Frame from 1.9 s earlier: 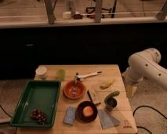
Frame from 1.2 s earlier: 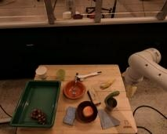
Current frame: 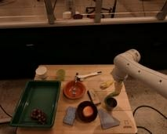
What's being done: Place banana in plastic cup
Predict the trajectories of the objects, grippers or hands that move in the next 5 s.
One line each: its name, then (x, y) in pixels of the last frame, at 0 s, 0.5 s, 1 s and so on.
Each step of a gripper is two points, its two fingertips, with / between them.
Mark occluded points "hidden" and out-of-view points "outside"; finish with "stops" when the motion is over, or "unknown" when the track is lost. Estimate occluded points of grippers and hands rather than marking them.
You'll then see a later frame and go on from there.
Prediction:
robot's right gripper: (117, 93)/(112, 76) (116, 92)/(110, 76) (115, 91)/(109, 76) (115, 90)/(109, 75) (114, 90)/(108, 75) (114, 90)/(108, 76) (114, 90)/(108, 76) stops

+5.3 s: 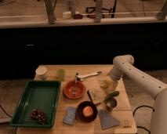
yellow banana: (107, 84) (107, 84) (107, 84) (108, 84) (108, 84) (109, 84) (109, 83) (105, 79) (101, 76) (96, 73) (92, 71)
robot's right gripper: (112, 91)/(107, 77) (112, 91)/(107, 77) (111, 91)/(107, 78) (111, 92)/(107, 78) (110, 91)/(107, 80) (109, 87)/(108, 84) (107, 82)/(107, 81) (103, 79)/(102, 78) (100, 76)/(99, 75) (95, 73)/(95, 72) (91, 70)/(90, 69)

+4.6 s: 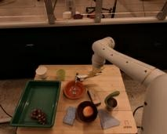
yellow banana: (95, 72) (91, 70) (87, 69) (82, 67) (76, 66) (72, 67) (69, 67) (66, 68) (64, 68) (63, 68) (62, 69)
robot's right gripper: (94, 72)/(94, 71) (89, 70)/(89, 69) (86, 68)/(86, 67) (82, 67)/(81, 66) (75, 66)/(74, 65) (70, 66)/(70, 65) (67, 66)/(67, 65) (65, 67)/(65, 66) (64, 67)/(63, 66) (63, 68)/(62, 66) (62, 68)/(61, 67)

